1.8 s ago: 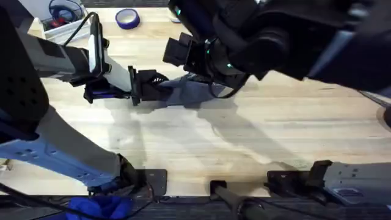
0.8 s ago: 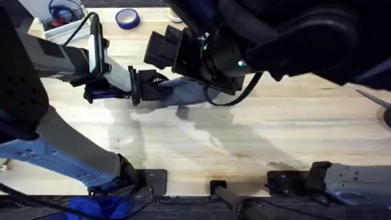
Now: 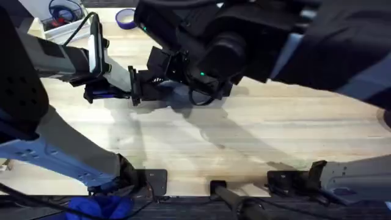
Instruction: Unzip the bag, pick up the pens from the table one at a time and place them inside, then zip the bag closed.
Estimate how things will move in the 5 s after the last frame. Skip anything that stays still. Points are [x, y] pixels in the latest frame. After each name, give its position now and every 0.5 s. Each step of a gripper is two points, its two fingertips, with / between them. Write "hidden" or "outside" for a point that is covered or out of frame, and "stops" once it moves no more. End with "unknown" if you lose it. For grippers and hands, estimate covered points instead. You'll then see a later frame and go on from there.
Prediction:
robot's right gripper: [168, 72]/[202, 87] [167, 67]/[199, 82] [167, 69]/[197, 84] [171, 70]/[195, 84] [178, 71]/[190, 78] [185, 75]/[185, 75] [186, 76]/[186, 76] [188, 74]/[189, 74] [196, 74]/[196, 74] [209, 70]/[209, 70] [219, 62]/[219, 62]

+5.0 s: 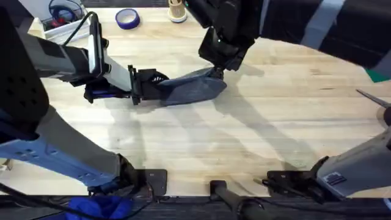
robot's right gripper: [219, 62]/[219, 62] [238, 60]/[238, 60] [246, 57]/[246, 57] [224, 53]/[255, 60] [209, 57]/[239, 67] [206, 37]/[241, 55] [207, 37]/[241, 58] [215, 38]/[242, 64] [212, 45]/[238, 69] [205, 52]/[229, 74] [202, 58]/[223, 78]

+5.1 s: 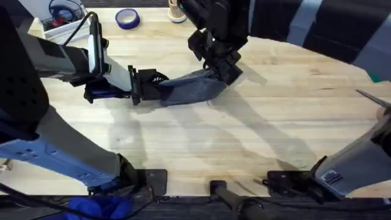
robot's right gripper: [203, 59]/[220, 76] [208, 67]/[214, 73] [212, 72]/[212, 72] [214, 73]/[214, 73] [216, 72]/[216, 72] [220, 70]/[220, 70] [234, 68]/[234, 68] [240, 70]/[240, 70] [243, 74]/[243, 74] [239, 83]/[239, 83] [239, 83]/[239, 83]

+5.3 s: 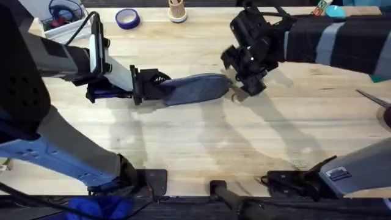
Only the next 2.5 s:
robot's left gripper: [173, 83]/[173, 83] [173, 83]/[173, 84] [170, 72]/[175, 96] [166, 63]/[168, 86] [149, 60]/[159, 87] [120, 66]/[148, 86]
robot's right gripper: [231, 70]/[245, 88] [233, 72]/[254, 89] [232, 61]/[255, 78] [230, 49]/[253, 68] [235, 42]/[262, 62] [227, 55]/[260, 66]

